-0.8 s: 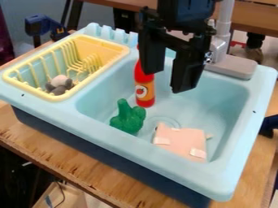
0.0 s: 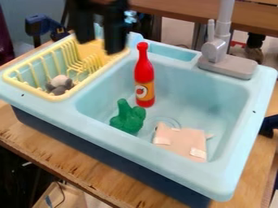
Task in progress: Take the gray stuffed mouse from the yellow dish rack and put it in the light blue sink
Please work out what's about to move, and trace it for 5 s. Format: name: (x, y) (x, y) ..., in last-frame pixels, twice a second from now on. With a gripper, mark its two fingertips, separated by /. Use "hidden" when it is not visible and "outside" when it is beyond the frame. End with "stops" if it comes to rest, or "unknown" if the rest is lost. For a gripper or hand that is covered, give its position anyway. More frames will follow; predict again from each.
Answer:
gray stuffed mouse: (60, 86) (60, 86) (60, 86) (60, 86) (59, 87) (71, 70) (91, 33) (130, 29) (164, 68) (188, 85) (188, 96)
black robot gripper: (86, 41)/(115, 52) (43, 38)/(69, 47) (42, 58)/(70, 65) (42, 77)/(72, 81) (43, 91)/(71, 92) (58, 65)/(83, 71) (80, 25)/(103, 32) (118, 21)/(142, 30) (154, 59)/(177, 70) (180, 77)/(203, 89) (180, 88)/(201, 101)

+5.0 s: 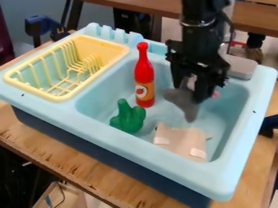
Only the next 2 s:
gray stuffed mouse: (188, 96) (182, 100) (179, 105) stops
black robot gripper: (180, 88)/(201, 101) (173, 90)/(194, 103) (170, 97)/(195, 110) (175, 80)/(203, 96) (178, 69)/(208, 87)

